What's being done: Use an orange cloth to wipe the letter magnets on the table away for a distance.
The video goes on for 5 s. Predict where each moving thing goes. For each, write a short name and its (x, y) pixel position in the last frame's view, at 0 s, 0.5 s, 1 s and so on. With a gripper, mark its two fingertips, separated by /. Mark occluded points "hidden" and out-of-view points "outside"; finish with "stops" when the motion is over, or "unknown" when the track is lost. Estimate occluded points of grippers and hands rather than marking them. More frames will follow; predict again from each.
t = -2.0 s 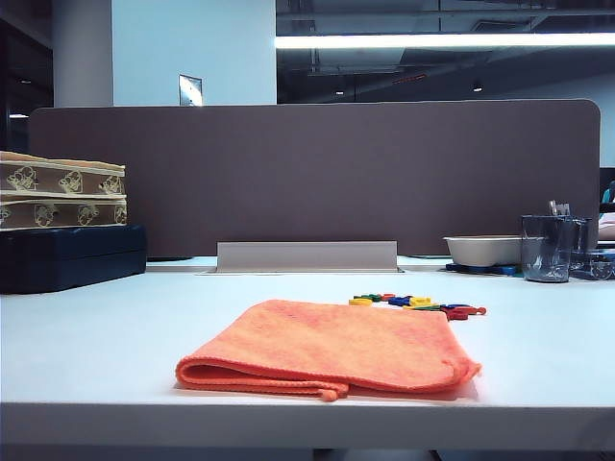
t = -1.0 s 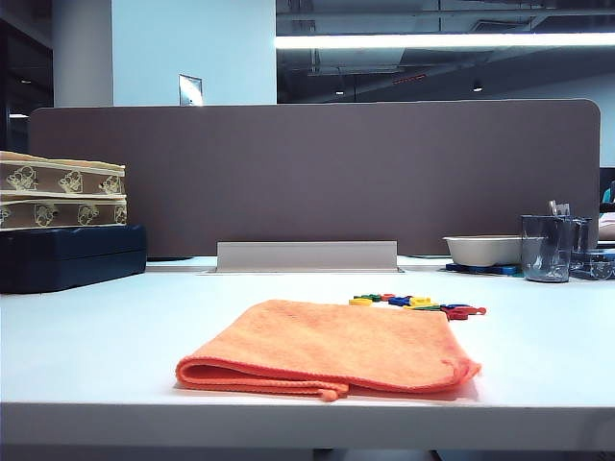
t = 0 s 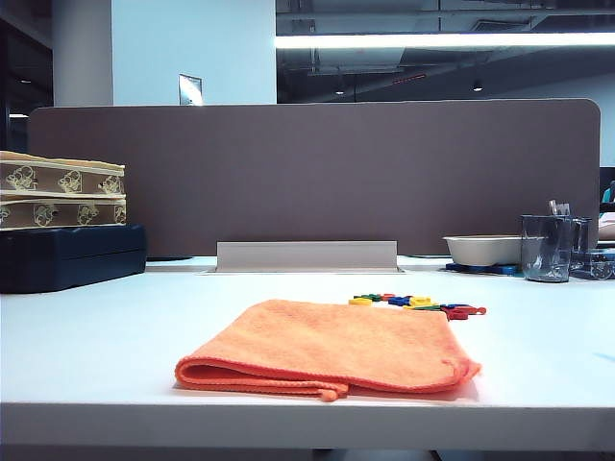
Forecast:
orange cloth: (329, 348) (329, 348) (329, 348) (329, 348) (329, 348) (329, 348) (329, 348) (330, 347) (320, 331) (286, 289) (267, 291)
robot's left gripper: outside outside outside outside outside/(19, 152) (14, 156)/(33, 154) stops
robot's right gripper: outside (554, 45)/(573, 52) (452, 133)/(476, 137) (408, 201)/(433, 202) (323, 241)/(354, 239) (288, 294)/(325, 283) (295, 347)/(331, 330) (309, 343)/(326, 334) (313, 341)/(318, 339) (290, 280)/(292, 280) (250, 283)/(253, 282)

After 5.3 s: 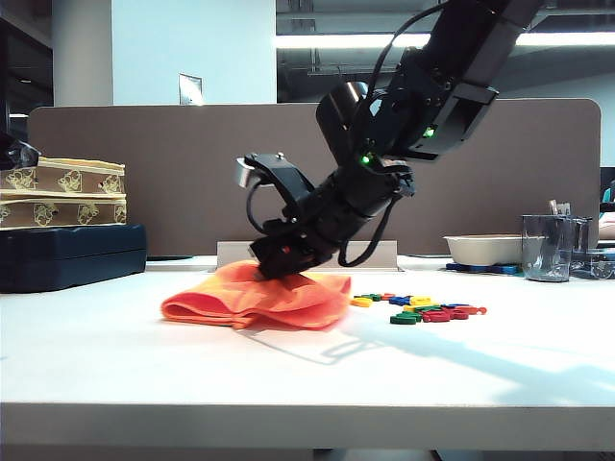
orange cloth: (259, 297) (319, 296) (336, 295) (368, 294) (400, 294) (447, 296) (514, 294) (574, 292) (610, 287) (529, 203) (432, 223)
green letter magnet: (406, 318) (406, 318) (411, 319) (417, 320) (425, 321) (448, 325) stops
red letter magnet: (434, 316) (434, 316) (440, 317) (448, 318) (469, 321) (509, 329) (515, 330) stops
red letter magnet: (454, 314) (454, 314) (456, 314) (465, 315) (486, 317) (525, 325) (533, 325) stops
orange letter magnet: (386, 297) hidden hidden hidden hidden hidden hidden (423, 294) stops
orange letter magnet: (470, 310) (470, 310) (470, 310) (472, 311) (490, 313) (539, 317) hidden hidden hidden hidden hidden
green letter magnet: (427, 309) (427, 309) (429, 309) hidden hidden hidden hidden (524, 317) stops
yellow letter magnet: (419, 307) (419, 307) (423, 307) hidden hidden hidden hidden (548, 317) (554, 317) stops
blue letter magnet: (455, 307) (455, 307) (455, 307) (465, 307) (488, 309) (532, 313) hidden hidden hidden hidden hidden
robot's right gripper: (258, 273)/(260, 272) (312, 294)/(314, 293) (328, 302)/(330, 301) (373, 304)/(375, 303) (399, 315)/(401, 314) (444, 309)/(446, 308) (507, 306)/(510, 305) (599, 305)/(602, 304) outside (538, 151)/(541, 151) (381, 176)/(383, 176)

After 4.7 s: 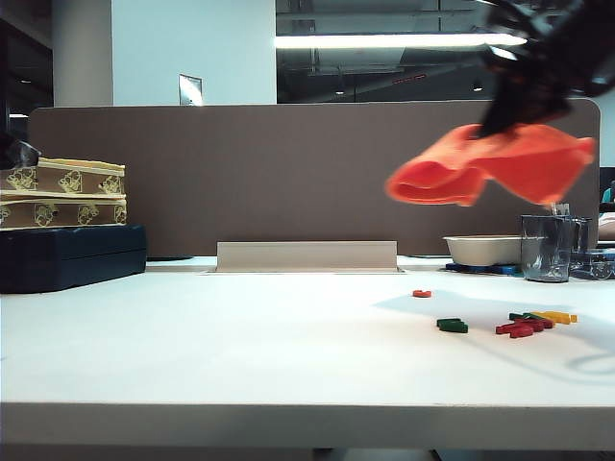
orange cloth: (494, 164) (400, 253) (434, 291) (480, 302) (573, 301) (584, 284) (438, 212) (374, 231) (384, 284) (464, 289) (540, 286)
robot's right gripper: (474, 135)/(476, 135) (373, 223)/(375, 223) (383, 318)/(386, 317) (460, 311)/(462, 311) (572, 307)/(574, 306) (588, 268)/(591, 267) (425, 182)/(428, 182) (361, 199)/(363, 199) (374, 264)/(376, 263) (453, 284)/(455, 284) (535, 289)/(538, 289)

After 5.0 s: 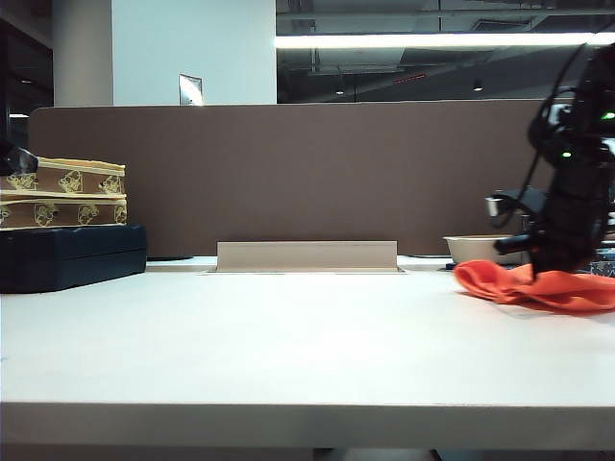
orange cloth: (543, 286) (601, 260) (504, 192) (401, 184) (349, 190) (346, 269) (347, 334) (348, 348) stops
robot's left gripper: (13, 160)/(31, 159) (13, 160)/(30, 160) (13, 160)/(30, 159) (14, 151)/(31, 149) (14, 151)/(31, 149) (14, 151)/(31, 149) (14, 150)/(31, 149) (14, 62)/(30, 59) outside outside outside
robot's right gripper: (538, 290)/(540, 289) (598, 241)/(601, 241) (492, 162)/(494, 162) (374, 155)/(376, 156) (322, 161)/(324, 162) (308, 220)/(310, 221) (295, 242)/(329, 248) (309, 106)/(344, 115) outside outside outside

